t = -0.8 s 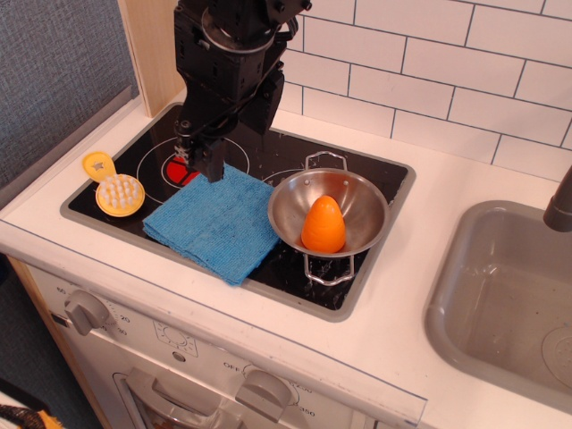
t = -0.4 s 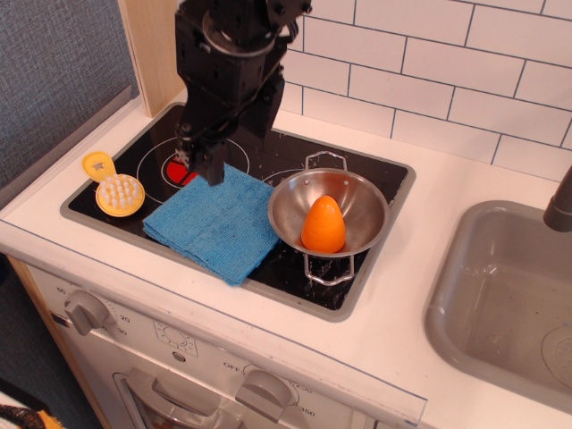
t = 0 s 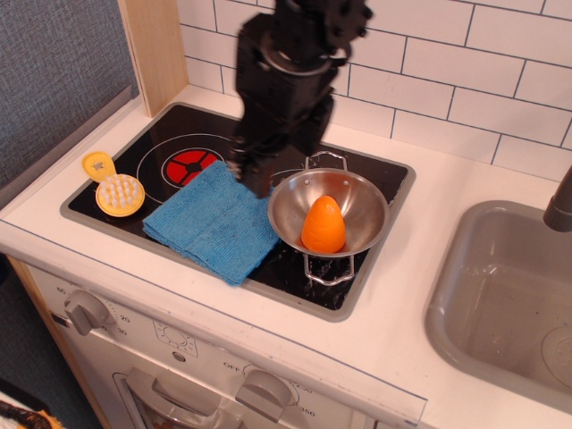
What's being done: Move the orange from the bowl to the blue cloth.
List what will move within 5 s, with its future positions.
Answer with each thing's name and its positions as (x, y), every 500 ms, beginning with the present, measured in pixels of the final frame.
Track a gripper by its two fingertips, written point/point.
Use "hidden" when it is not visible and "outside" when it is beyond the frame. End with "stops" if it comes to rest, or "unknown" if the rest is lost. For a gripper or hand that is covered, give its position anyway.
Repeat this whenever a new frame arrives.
orange egg-shaped toy: (324, 225) (324, 225) (323, 225) (322, 224) (306, 212) (265, 184) (225, 156) (220, 177) (214, 198) (212, 206) (212, 206)
black robot gripper: (262, 196)/(307, 154) (289, 225)/(334, 189) (307, 242)/(349, 211) (309, 241)/(344, 214) (294, 229)/(325, 203) (252, 201)/(284, 173) (209, 173)/(242, 142) (203, 198)/(240, 164) (197, 223)/(238, 187) (195, 214)/(238, 175) (194, 183)/(240, 141)

